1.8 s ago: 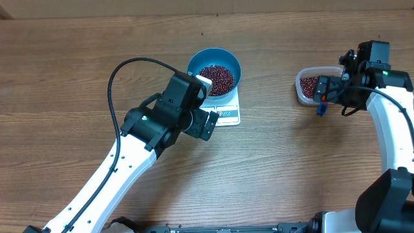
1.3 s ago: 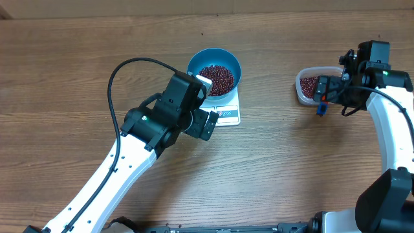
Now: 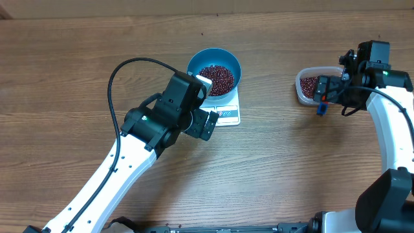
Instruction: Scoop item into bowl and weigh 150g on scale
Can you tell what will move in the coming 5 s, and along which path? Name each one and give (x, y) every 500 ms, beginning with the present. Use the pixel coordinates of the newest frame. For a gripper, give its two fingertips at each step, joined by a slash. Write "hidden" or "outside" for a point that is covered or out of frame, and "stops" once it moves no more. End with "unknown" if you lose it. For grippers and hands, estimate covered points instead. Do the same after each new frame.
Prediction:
robot's left gripper: (180, 105)/(212, 119) (180, 105)/(212, 119) (180, 105)/(212, 119) (180, 105)/(212, 119) (181, 104)/(212, 118) (184, 115)/(215, 124) (187, 123)/(217, 126) (188, 122)/(217, 124) (188, 122)/(218, 124) (189, 117)/(220, 120) (188, 105)/(221, 110)

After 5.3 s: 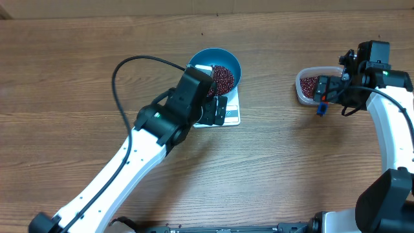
robot's left gripper: (189, 97)/(222, 103) (164, 95)/(197, 101) (125, 110)/(161, 117) (116, 128)/(151, 132) (115, 136)/(149, 137) stops
robot's right gripper: (314, 92)/(346, 98) (314, 92)/(346, 98) (314, 92)/(346, 98) (314, 92)/(346, 98) (314, 92)/(346, 98) (314, 92)/(346, 98) (314, 92)/(346, 98) (314, 92)/(346, 98) (314, 92)/(346, 97) (306, 75)/(337, 79) (309, 65)/(342, 66)

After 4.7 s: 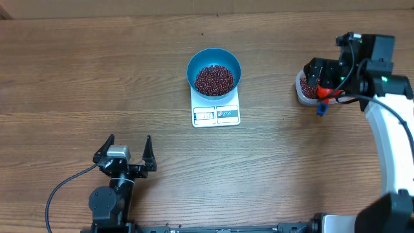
robot's right gripper: (307, 67)/(339, 70) (309, 67)/(344, 65) (306, 89)/(342, 85) (300, 111)/(335, 107) (300, 121)/(335, 117) (300, 125)/(335, 124) (304, 125)/(338, 128) (296, 127)/(332, 125) stops

